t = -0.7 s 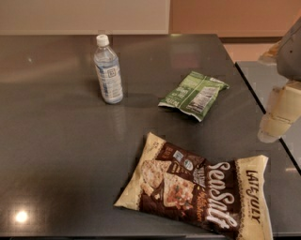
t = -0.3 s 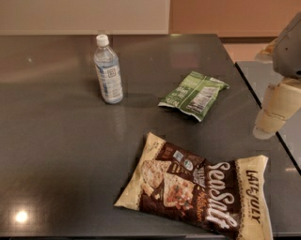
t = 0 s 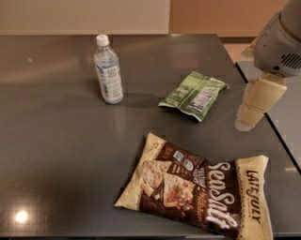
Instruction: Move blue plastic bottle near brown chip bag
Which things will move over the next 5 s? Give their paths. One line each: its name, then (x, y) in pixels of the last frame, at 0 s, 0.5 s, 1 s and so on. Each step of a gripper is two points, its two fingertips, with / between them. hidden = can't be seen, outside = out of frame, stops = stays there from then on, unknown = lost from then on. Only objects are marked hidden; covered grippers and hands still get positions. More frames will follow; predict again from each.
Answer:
robot gripper with beige fingers: (241, 127)/(243, 54) (211, 114)/(220, 50) (187, 102)/(201, 47) (167, 94)/(184, 44) (148, 90)/(166, 45) (131, 88)/(151, 45) (116, 85)/(137, 45) (103, 83)/(122, 46) (95, 82)/(109, 53) (97, 77)/(105, 60) (101, 77)/(109, 59)

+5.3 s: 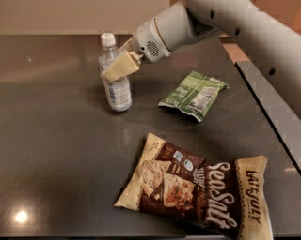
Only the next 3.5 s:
clear plastic bottle with blue label: (115, 75) (122, 81) (126, 88) (125, 96) (125, 104) (125, 110) (126, 112) (127, 112)
robot gripper with beige fingers: (103, 77)/(111, 59) (112, 83)/(120, 63) (118, 92)/(125, 69) (116, 101)/(124, 78) (115, 109)/(122, 86) (114, 116)/(122, 92) (116, 118)/(124, 94) (121, 127)/(129, 82)

